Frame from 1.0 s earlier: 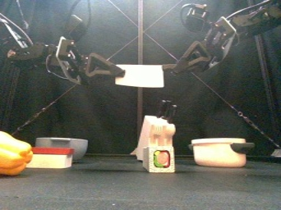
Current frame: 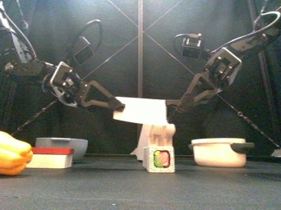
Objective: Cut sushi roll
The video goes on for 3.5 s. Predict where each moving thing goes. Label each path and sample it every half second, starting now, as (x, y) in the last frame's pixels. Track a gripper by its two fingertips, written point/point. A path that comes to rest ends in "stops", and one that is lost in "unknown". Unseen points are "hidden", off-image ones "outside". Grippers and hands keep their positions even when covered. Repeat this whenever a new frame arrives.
white cleaver with dark handle: (147, 110) (150, 118) (153, 124) (150, 130) (150, 133) (150, 138) (150, 147) (149, 152)
left gripper: (124, 108)/(122, 106) (127, 114)/(126, 113) (130, 121)/(128, 119) (127, 128)/(126, 127) (127, 133)/(126, 132) (127, 138)/(126, 137) (126, 147)/(125, 146) (126, 153)/(125, 151)
right gripper: (178, 110)/(176, 107) (184, 118)/(182, 116) (189, 125)/(186, 124) (186, 129)/(184, 127) (186, 131)/(183, 130) (186, 138)/(184, 136) (187, 148)/(185, 146) (187, 151)/(185, 149)

